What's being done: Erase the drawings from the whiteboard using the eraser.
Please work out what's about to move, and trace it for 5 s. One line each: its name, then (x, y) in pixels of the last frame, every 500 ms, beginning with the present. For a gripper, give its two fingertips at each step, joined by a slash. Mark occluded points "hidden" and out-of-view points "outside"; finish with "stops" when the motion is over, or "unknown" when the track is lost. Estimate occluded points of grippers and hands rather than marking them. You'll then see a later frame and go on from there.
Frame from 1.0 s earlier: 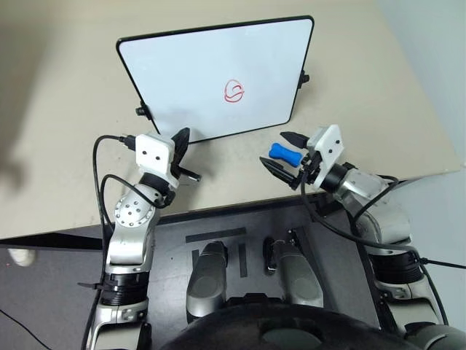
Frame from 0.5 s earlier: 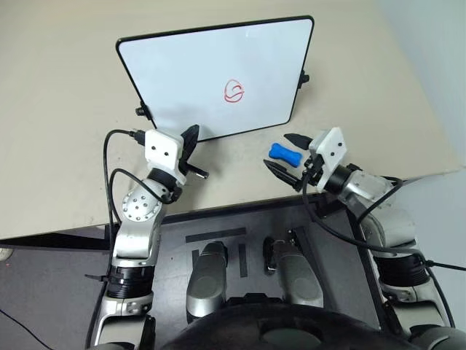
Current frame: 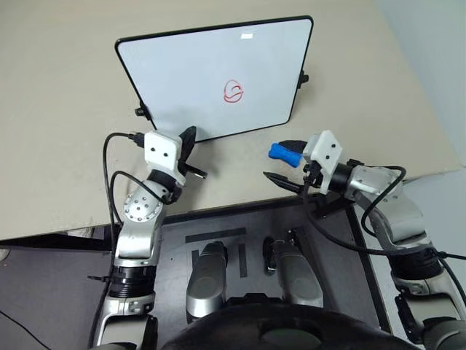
blue bone-shaped eraser: (285, 155) (287, 153) (289, 151) (287, 152) (253, 106) (250, 104) (249, 93) (248, 70) (243, 97) (242, 70) (234, 101)
black-framed whiteboard: (218, 78) (219, 78) (219, 78) (219, 78) (217, 77) (215, 75) (212, 72) (208, 73) stops
left gripper: (194, 126)/(190, 136) (201, 127)/(197, 136) (201, 126)/(197, 135) (202, 126)/(198, 135) (202, 125)/(198, 134) (201, 125)/(197, 134) (200, 125)/(197, 134) (200, 125)/(197, 134) (201, 125)/(198, 134) stops
right gripper: (279, 143)/(263, 172) (283, 150)/(269, 176) (288, 146)/(275, 168) (286, 150)/(280, 155) (251, 107)/(248, 113) (249, 105)/(246, 111) (247, 94)/(245, 100) (246, 72)/(243, 79) (241, 99)/(239, 105) (239, 72)/(237, 79) (233, 103)/(231, 108)

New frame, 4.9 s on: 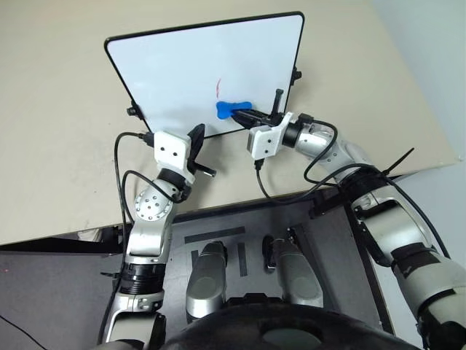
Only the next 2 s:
blue bone-shaped eraser: (234, 109) (234, 70) (254, 107) (274, 145) (282, 160)
right gripper: (233, 110)/(231, 116) (232, 73)/(230, 79) (252, 106)/(250, 115) (272, 140)/(270, 151) (279, 147)/(272, 166)

